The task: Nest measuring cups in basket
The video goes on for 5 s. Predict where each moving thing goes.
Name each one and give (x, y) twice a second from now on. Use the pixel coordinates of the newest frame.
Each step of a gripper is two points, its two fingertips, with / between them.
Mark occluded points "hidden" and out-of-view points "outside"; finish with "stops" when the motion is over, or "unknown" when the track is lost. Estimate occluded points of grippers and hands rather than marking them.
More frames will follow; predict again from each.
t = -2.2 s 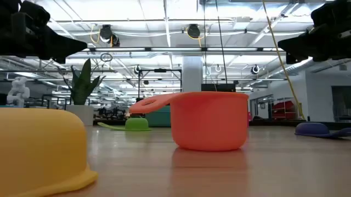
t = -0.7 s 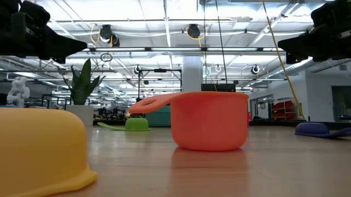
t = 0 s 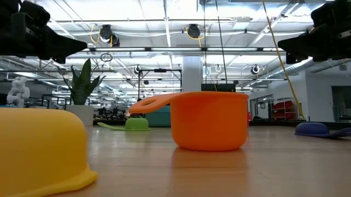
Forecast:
robot's left gripper: (87, 46)/(86, 45) (87, 46)/(86, 45) (87, 46)/(86, 45) (87, 46)/(86, 45) (87, 45)/(86, 45) outside outside outside outside outside (121, 13)/outside
robot's right gripper: (282, 50)/(282, 50) (282, 50)/(282, 50) (282, 50)/(282, 50) (282, 50)/(282, 50) (282, 50)/(282, 50) (281, 50)/(281, 50) (283, 50)/(283, 50) (299, 45)/(299, 45) (291, 10)/(291, 10) outside (275, 7)/(275, 7)

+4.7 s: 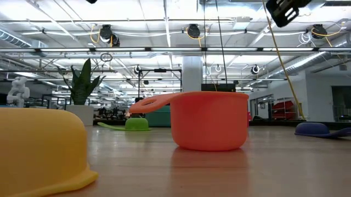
orange measuring cup: (203, 119) (203, 119) (203, 119) (206, 119) (209, 119) (203, 100) (188, 102) (173, 105) (167, 113) (167, 118) (167, 119)
robot's left gripper: outside (116, 55)/(103, 16) (124, 104)/(128, 60) (158, 135)/(172, 102) (174, 125)/(180, 112) (153, 105)/(153, 104) (130, 63)/(130, 63) (120, 90)/(119, 88) (127, 108)/(125, 103) (122, 128)/(122, 120) (121, 114)/(123, 106)
robot's right gripper: outside (276, 9)/(276, 9) (276, 10)/(276, 10) (278, 15)/(278, 15) (279, 20)/(279, 20) (279, 20)/(279, 20) (280, 24)/(280, 24) (288, 22)/(288, 22) stops

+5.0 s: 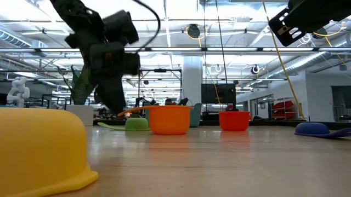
robot's left gripper: (121, 114)/(123, 106) (107, 86)/(106, 75) (71, 80)/(66, 64) (16, 69)/outside outside outside outside outside outside outside outside
robot's right gripper: (288, 21)/(288, 21) (286, 20)/(286, 20) (273, 34)/(273, 34) (263, 34)/(263, 34) (255, 18)/(255, 18) (257, 24)/(257, 24) (258, 28)/(258, 28) stops

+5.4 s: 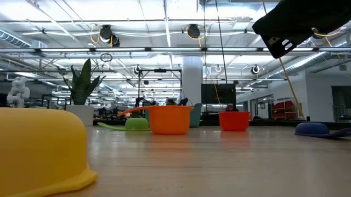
blue measuring cup: hidden (0, 112) (0, 114) (1, 114) (5, 110) (6, 118) (5, 119) (5, 119) (16, 116) (54, 76) (95, 25)
robot's right gripper: (259, 30)/(259, 30) (259, 32)/(259, 32) (259, 31)/(259, 31) (259, 31)/(259, 31) (257, 25)/(257, 25) (257, 25)/(257, 25) (257, 25)/(257, 25) (258, 27)/(258, 27) (258, 27)/(258, 27) (253, 29)/(253, 29) (223, 28)/(223, 28)

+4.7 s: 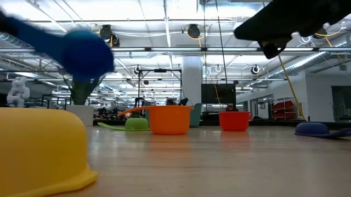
blue measuring cup: (75, 50) (108, 9) (137, 7) (167, 5) (183, 2) (184, 4) (185, 5) (185, 6) (186, 8) (179, 23) (162, 54)
robot's left gripper: (17, 31)/(16, 31) outside outside outside outside outside outside outside (146, 3)/outside outside outside
robot's right gripper: (238, 36)/(238, 36) (214, 20)/(214, 20) (227, 33)/(225, 35) (236, 23)/(234, 28) outside/(218, 12) outside/(217, 6) outside/(212, 12) outside/(214, 3) outside (210, 10)/(209, 10) (191, 45)/(191, 45)

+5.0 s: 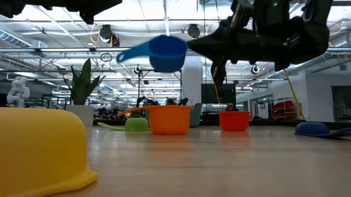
blue measuring cup: (162, 54) (155, 76) (158, 91) (160, 96) (162, 113) stops
robot's left gripper: outside (120, 8)/outside (119, 7)/outside (119, 7)/outside (118, 10)/outside (146, 38)/(143, 30) (142, 84)/(142, 86) (139, 105)/(135, 121) (144, 108)/(135, 124) (148, 117)/(133, 128) (143, 121)/(134, 126)
robot's right gripper: (191, 45)/(191, 45) (185, 64)/(185, 64) (187, 75)/(187, 75) (187, 80)/(187, 81) (188, 80)/(189, 86) (206, 67)/(205, 74) (220, 61)/(218, 67) (226, 67)/(224, 72) stops

